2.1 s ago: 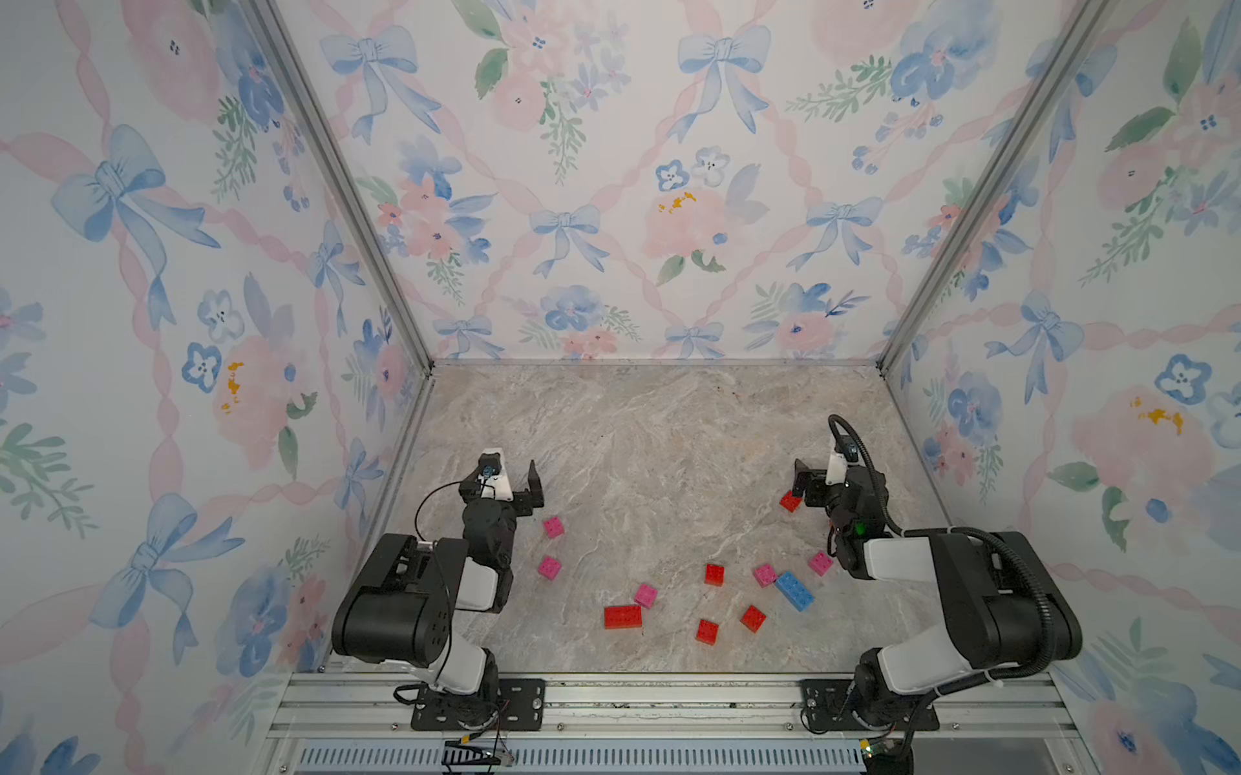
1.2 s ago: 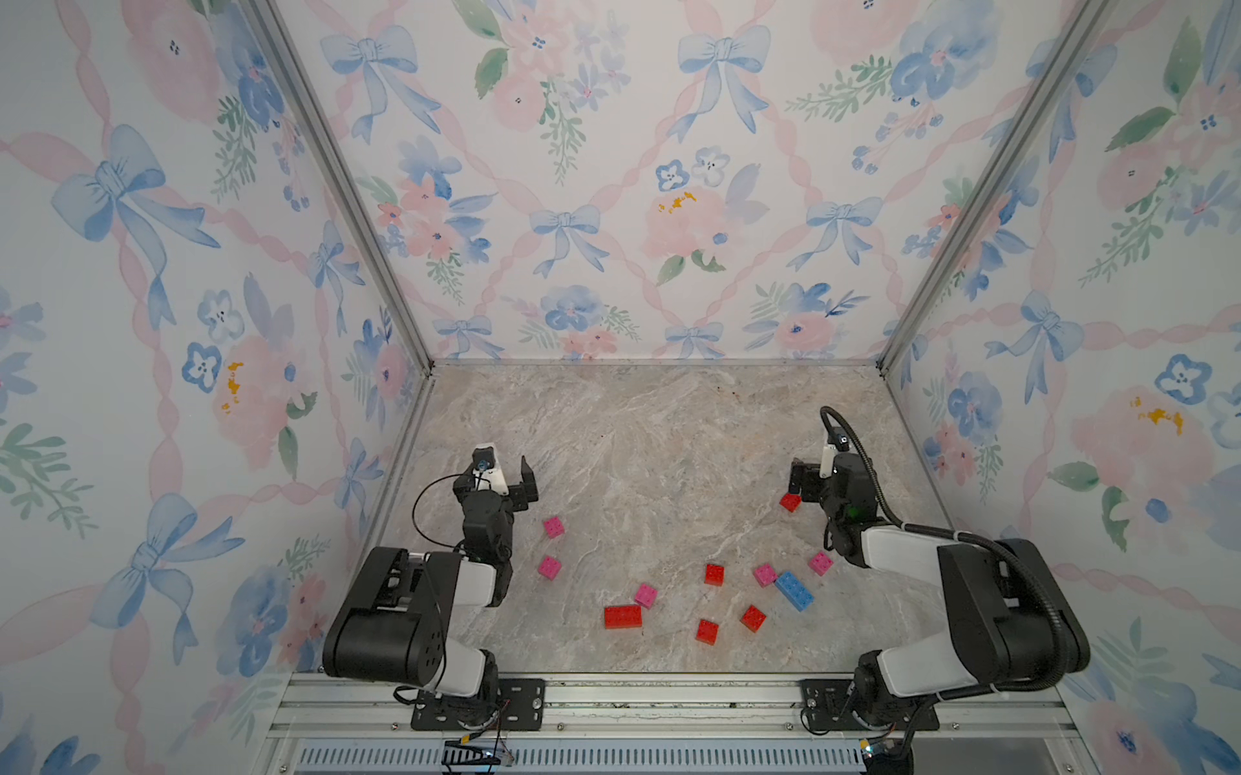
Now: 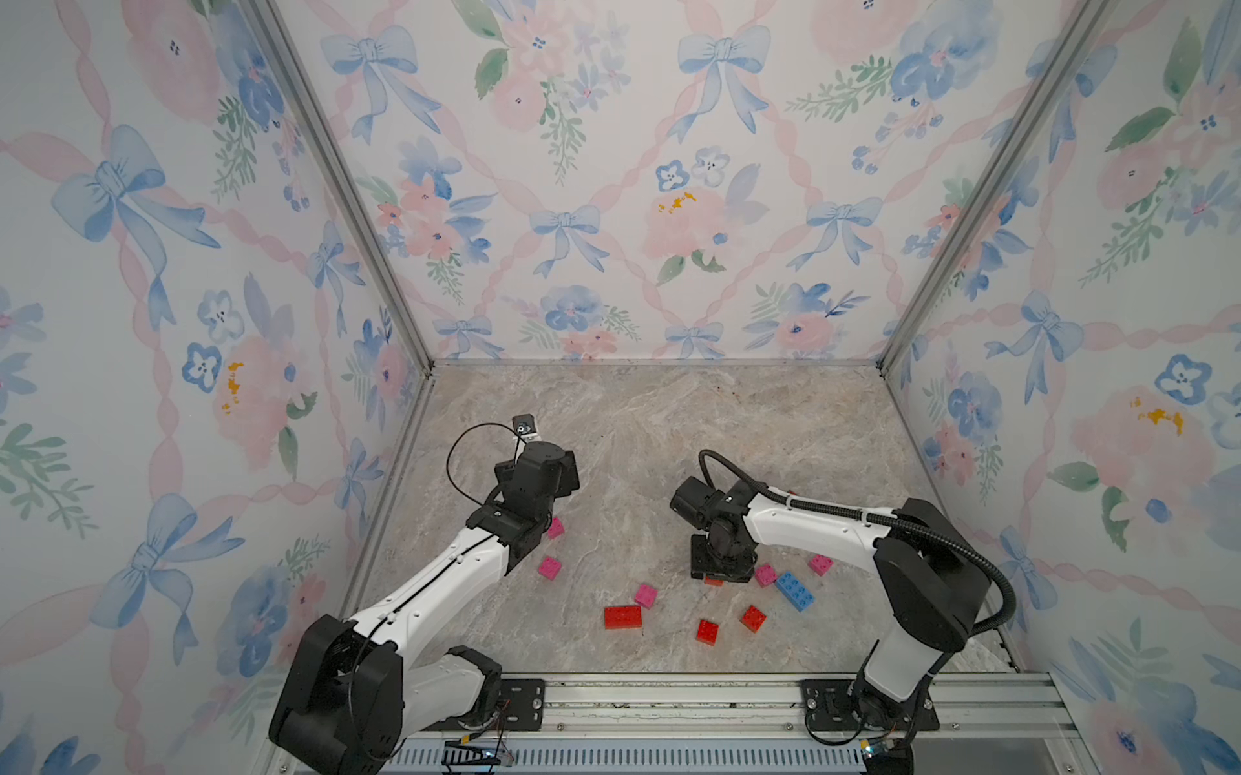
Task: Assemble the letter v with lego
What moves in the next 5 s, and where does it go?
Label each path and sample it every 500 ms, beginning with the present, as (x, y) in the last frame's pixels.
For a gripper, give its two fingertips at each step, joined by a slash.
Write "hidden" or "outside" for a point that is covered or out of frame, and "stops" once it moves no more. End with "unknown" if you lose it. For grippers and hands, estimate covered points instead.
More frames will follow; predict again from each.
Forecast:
small red lego brick: (714, 573) (704, 540) (694, 509) (694, 508) (694, 508) hidden hidden (694, 508) stops
long red lego brick: (622, 616) (622, 616) (622, 616) (622, 616) (623, 618) (656, 581) (708, 519) (704, 500) stops
robot's left gripper: (519, 461)/(564, 453) (520, 461)/(565, 453) (522, 462)/(569, 455) (475, 457)/(520, 441) (475, 461)/(520, 443) (476, 461)/(522, 443) (519, 487)/(558, 474) stops
robot's right gripper: (700, 575)/(727, 577) (697, 526)/(712, 528) (677, 511)/(719, 513) (609, 599)/(662, 592) (603, 617)/(648, 613) (612, 615)/(645, 613) (690, 519)/(723, 521) (685, 497)/(715, 496) (683, 501)/(712, 501) stops

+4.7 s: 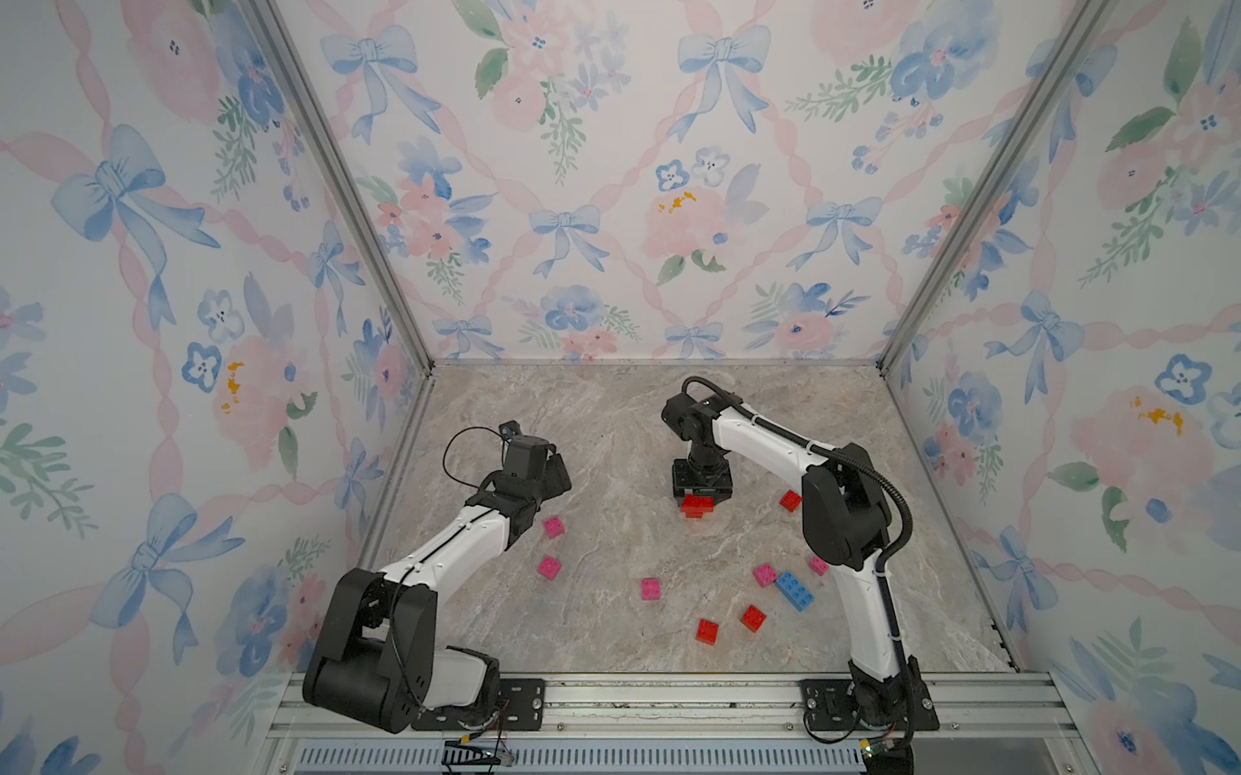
small red lego brick: (789, 500) (789, 500) (789, 500) (789, 500) (782, 501) (752, 514) (735, 523) stops
robot's right gripper: (682, 504)/(711, 503) (680, 505)/(709, 505) (672, 497)/(714, 497) (785, 492)/(815, 502) (780, 496)/(799, 503) (736, 519)/(750, 520) (747, 509)/(780, 512) (832, 517)/(863, 525) (828, 526)/(850, 532) stops

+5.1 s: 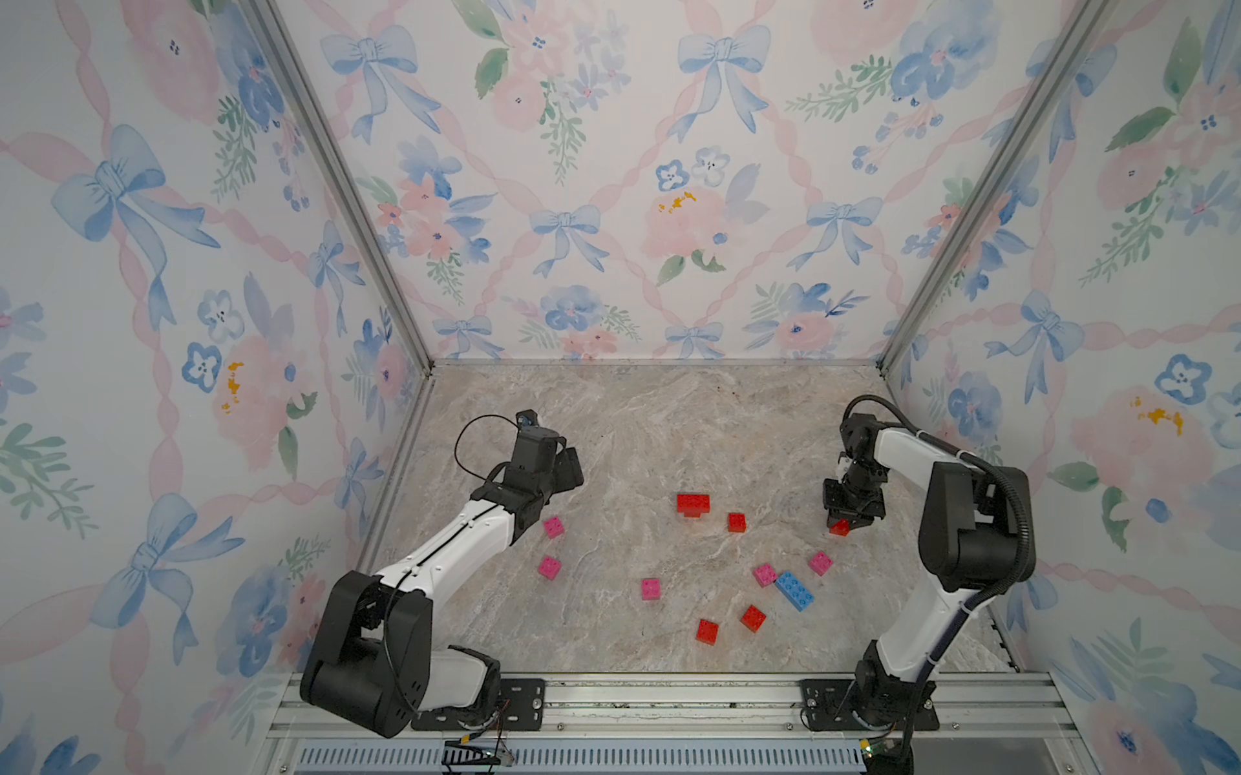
small red lego brick: (840, 525) (781, 518) (752, 517) (749, 519) (747, 518) (748, 517) (748, 517) (747, 517) (747, 517) (747, 517) hidden
robot's right gripper: (831, 525)/(846, 528) (749, 512)/(764, 512) (741, 517)/(756, 518) (741, 519)/(755, 520) (738, 519)/(753, 519) (740, 517)/(755, 518) (740, 518)/(755, 519) (738, 517)/(755, 518) (740, 511)/(751, 510) (740, 513)/(746, 512) (728, 541)/(750, 536)

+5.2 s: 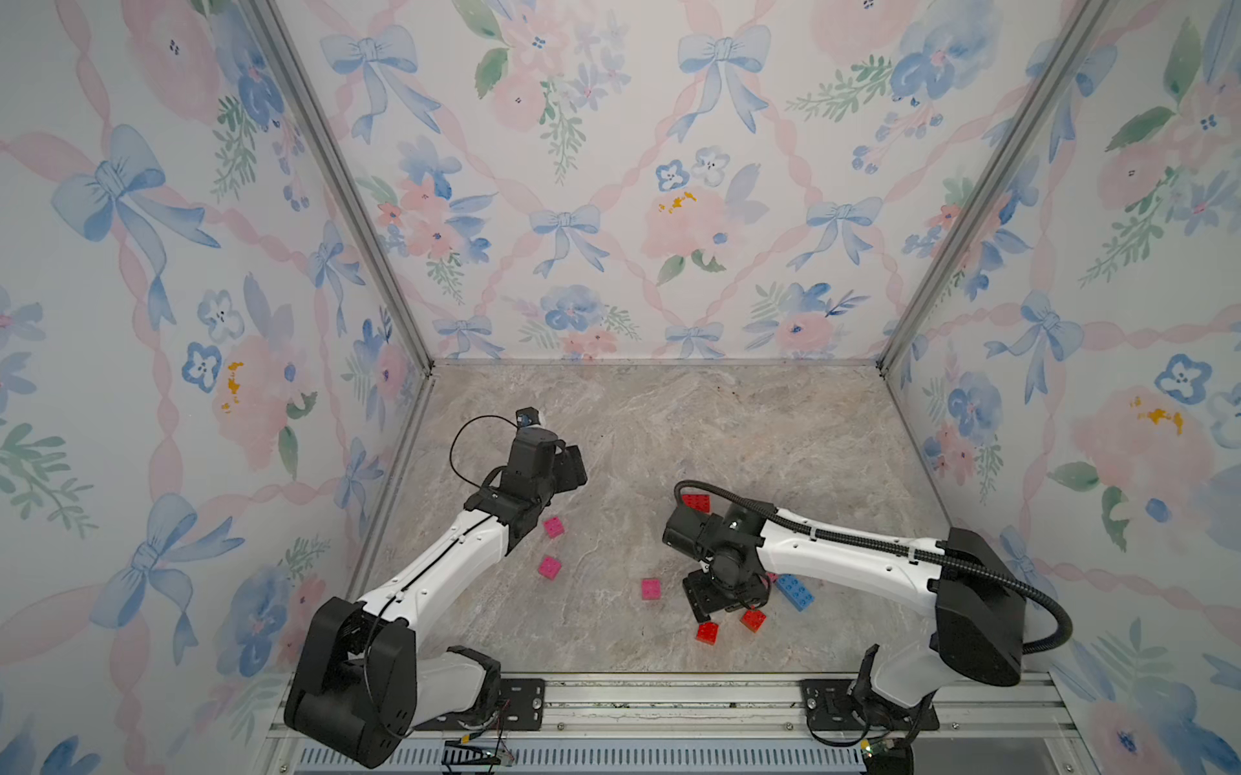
small red lego brick: (706, 630) (706, 632) (702, 635) (701, 608) (696, 572) stops
small red lego brick: (752, 618) (752, 618) (752, 618) (752, 618) (752, 618) (752, 618) (752, 619) (751, 622) (750, 626) (717, 593) (692, 570)
robot's right gripper: (701, 612)/(739, 600) (684, 622)/(715, 624) (690, 629)/(719, 631) (687, 579)/(702, 579) (683, 563)/(716, 559) (753, 625)/(794, 613) (724, 618)/(759, 607) (732, 629)/(761, 623) (740, 628)/(759, 623) (708, 584)/(724, 583) (686, 567)/(702, 566)

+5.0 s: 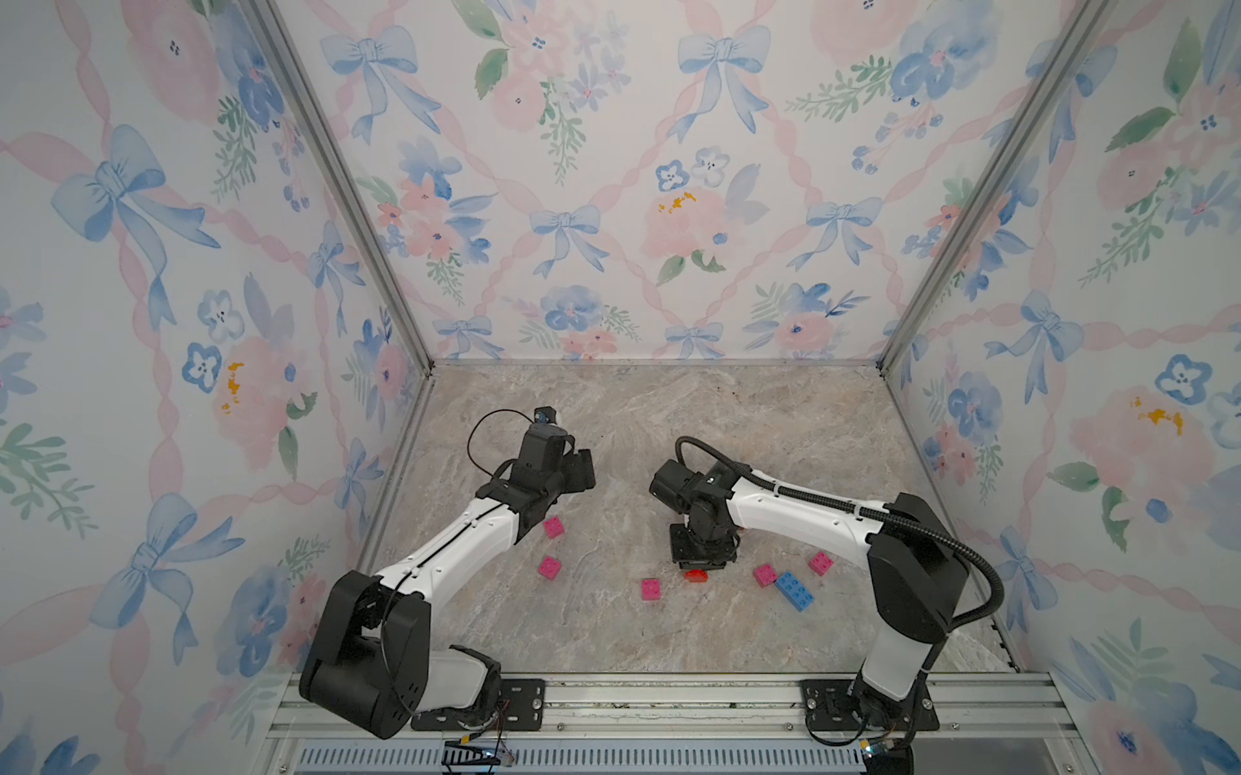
small pink lego brick: (553, 525) (553, 525) (556, 537) (561, 557) (564, 570) stops
robot's left gripper: (552, 463)/(590, 459) (526, 489)/(559, 479) (543, 501)/(566, 493) (581, 539)/(599, 533) (586, 490)/(608, 481) (574, 499)/(598, 492) (574, 500)/(597, 493) (599, 495)/(624, 485) (659, 502)/(675, 492) (672, 501)/(685, 491) (677, 507)/(688, 498)
robot's right gripper: (686, 567)/(702, 566) (692, 565)/(707, 565) (691, 564)/(706, 563) (692, 559)/(708, 559) (684, 557)/(700, 557) (684, 561)/(700, 560) (682, 567)/(697, 566) (677, 559)/(708, 557) (733, 504)/(763, 510) (739, 500)/(766, 508) (748, 502)/(765, 504)

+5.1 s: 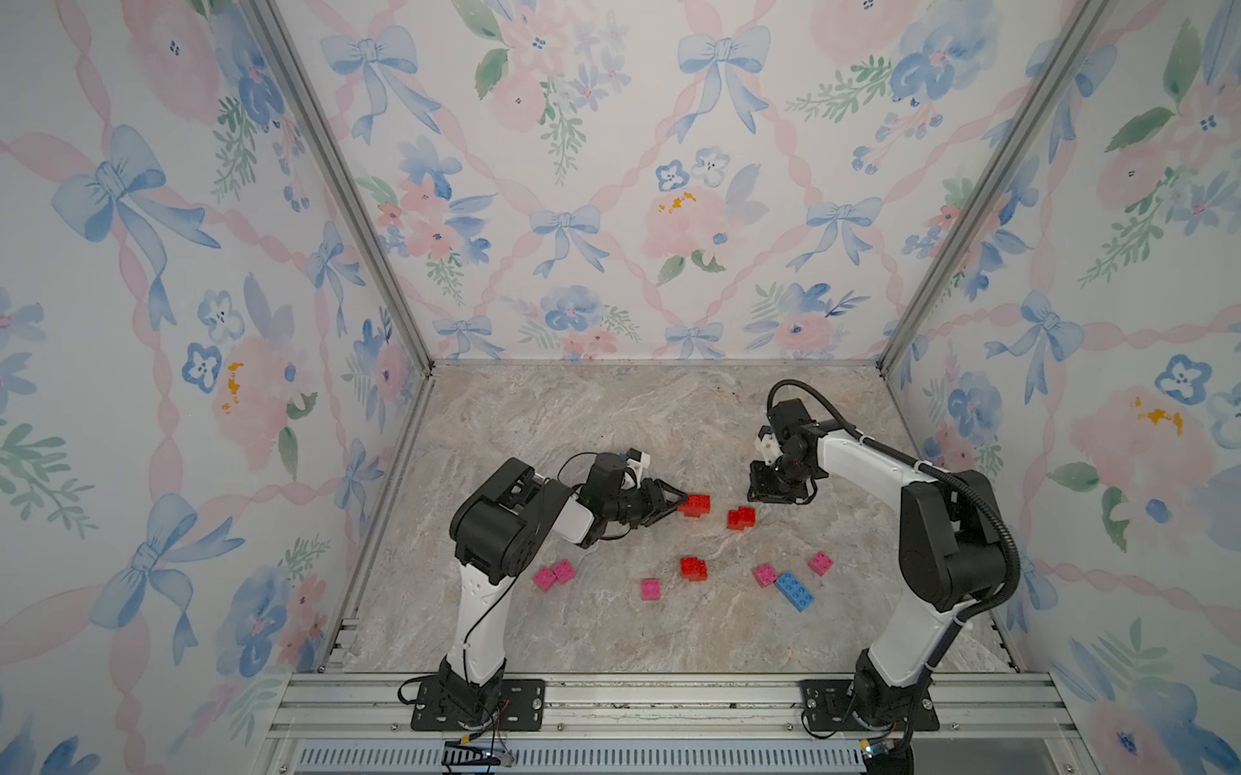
small red lego brick: (735, 521) (735, 521) (735, 524) (735, 525) (735, 525) (735, 525) (725, 513) (714, 498) (703, 490) (694, 492) (688, 494)
small red lego brick: (747, 517) (747, 517) (747, 524) (746, 524) (745, 523) (745, 523) (734, 511) (721, 496) (711, 488) (702, 489) (696, 490)
robot's right gripper: (749, 498)/(762, 499) (746, 499)/(754, 500) (752, 510)/(774, 510) (728, 523)/(753, 514) (729, 531)/(746, 524) (732, 530)/(745, 525) (731, 525)/(743, 519) (713, 503)/(722, 494) (708, 497)/(712, 484) (701, 497)/(700, 484) (698, 500)/(696, 487)

